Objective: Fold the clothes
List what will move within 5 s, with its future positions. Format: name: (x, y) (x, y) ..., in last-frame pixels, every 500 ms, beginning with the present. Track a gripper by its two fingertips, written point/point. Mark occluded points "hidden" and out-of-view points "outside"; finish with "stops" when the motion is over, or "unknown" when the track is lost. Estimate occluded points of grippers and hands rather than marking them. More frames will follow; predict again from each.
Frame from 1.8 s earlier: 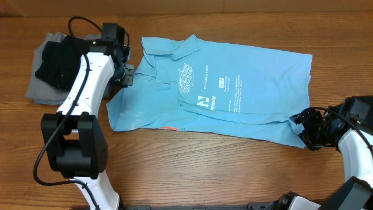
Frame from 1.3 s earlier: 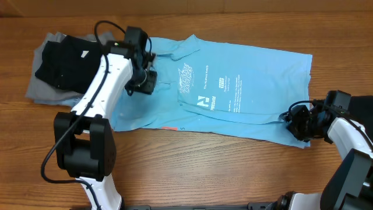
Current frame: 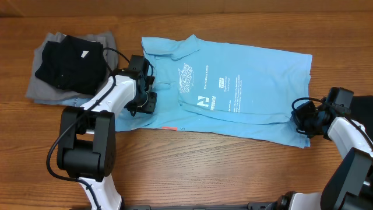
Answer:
robot's left gripper: (141, 109)/(151, 110) (140, 109)/(152, 111) (140, 109)/(152, 111) (140, 109)/(152, 111) (140, 109)/(152, 111) (140, 109)/(152, 111) (140, 109)/(152, 111) (140, 109)/(152, 111) (139, 110)/(151, 112) (141, 99)/(150, 100) (130, 84)/(143, 86)
robot's right gripper: (293, 116)/(293, 117) (286, 120)/(288, 124) (282, 120)/(289, 134) (285, 120)/(291, 136) (293, 124)/(296, 132) (299, 133)/(300, 134) (303, 112)/(303, 113) (312, 112)/(312, 113) (302, 109)/(305, 122) (294, 106)/(299, 120) (292, 104)/(298, 118)

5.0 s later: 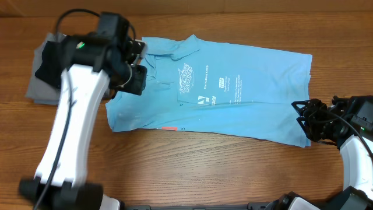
light blue t-shirt: (218, 91) (218, 91) (218, 91) (218, 91) (218, 91) (220, 92) (226, 93) stops
robot's left gripper: (130, 84)/(143, 86) (114, 85)/(148, 90) (77, 100)/(115, 91) (73, 104)/(110, 95) (73, 103)/(109, 92) (88, 110)/(121, 100) (95, 113)/(127, 105) (119, 105)/(145, 101) (130, 89)/(151, 88) (134, 85)/(149, 84) (128, 106)/(143, 103)
robot's right gripper: (292, 104)/(298, 118) (290, 106)/(297, 122) (289, 114)/(298, 131) (290, 115)/(299, 133) (288, 129)/(297, 146) (294, 139)/(295, 139) (308, 136)/(315, 150) (296, 114)/(305, 128) (276, 111)/(287, 123) stops

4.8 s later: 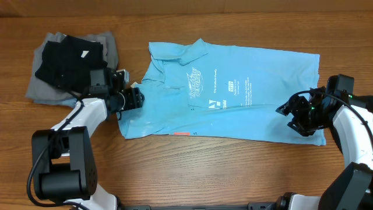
robot's left gripper: (129, 99)/(144, 96) (122, 104)/(140, 100) (125, 101)/(145, 99) (130, 102)/(144, 100) (121, 108)/(139, 106) (129, 105)/(146, 104) (136, 103)/(139, 103) (133, 90)/(133, 90) (123, 112)/(137, 112) (128, 125)/(128, 125) (106, 114)/(118, 113)
robot's right gripper: (276, 111)/(288, 124) (279, 113)/(290, 126) (281, 133)/(282, 136) (280, 130)/(282, 132) stops

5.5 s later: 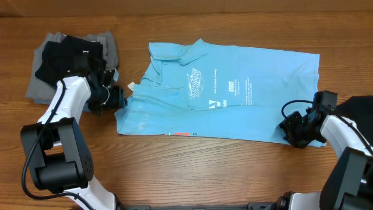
robot's left gripper: (114, 104)/(127, 103) (161, 77)/(179, 87) (174, 86)/(180, 91) (177, 82)/(178, 83) (177, 83)/(186, 90) (180, 91)/(181, 92) (183, 82)/(183, 82) (181, 74)/(191, 82) (156, 79)/(169, 84) (142, 93)/(157, 96) (142, 121)/(156, 123)
robot's right gripper: (277, 128)/(285, 138) (278, 117)/(289, 129) (278, 116)/(289, 129) (278, 116)/(290, 129) (278, 116)/(290, 129) (278, 116)/(290, 130) (278, 116)/(290, 130) (278, 116)/(290, 130) (278, 117)/(290, 131) (310, 126)/(316, 142) (315, 145)/(316, 149)

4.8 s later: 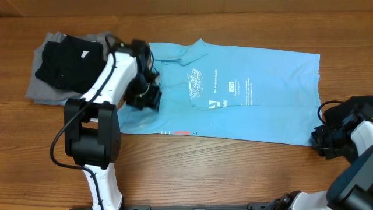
robot's left gripper: (143, 109)/(157, 111) (139, 122)/(153, 124) (137, 123)/(151, 125) (136, 123)/(151, 125) (133, 126)/(148, 128) (151, 64)/(172, 70) (166, 49)/(182, 60) (172, 60)/(176, 63) (169, 52)/(169, 52) (164, 61)/(167, 63) (147, 68)/(159, 74)
robot's right gripper: (311, 141)/(314, 149) (321, 139)/(324, 147) (318, 147)/(318, 147) (328, 138)/(329, 140) (318, 125)/(323, 137) (304, 77)/(310, 88) (293, 84)/(303, 96) (295, 84)/(305, 95) (316, 60)/(327, 73) (307, 71)/(318, 84) (313, 74)/(324, 90)

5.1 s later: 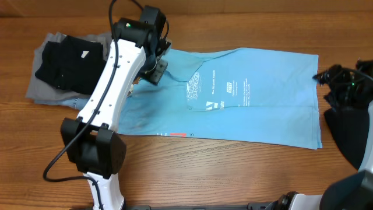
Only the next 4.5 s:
light blue t-shirt: (225, 96) (225, 96) (226, 100) (230, 118) stops
robot's left gripper: (142, 75)/(155, 81) (141, 120)/(142, 120) (143, 127)/(143, 127) (122, 150)/(122, 150) (155, 98)/(169, 102) (166, 78)/(182, 88) (173, 80)/(173, 80) (169, 65)/(169, 66) (161, 70)/(161, 71) (160, 71)/(161, 71)
robot's right gripper: (313, 80)/(324, 98) (300, 127)/(301, 128) (297, 141)/(297, 141) (312, 159)/(313, 163) (318, 101)/(323, 114) (323, 88)/(327, 102) (332, 77)/(337, 91) (325, 78)/(331, 90) (313, 78)/(323, 89) (308, 77)/(316, 83)

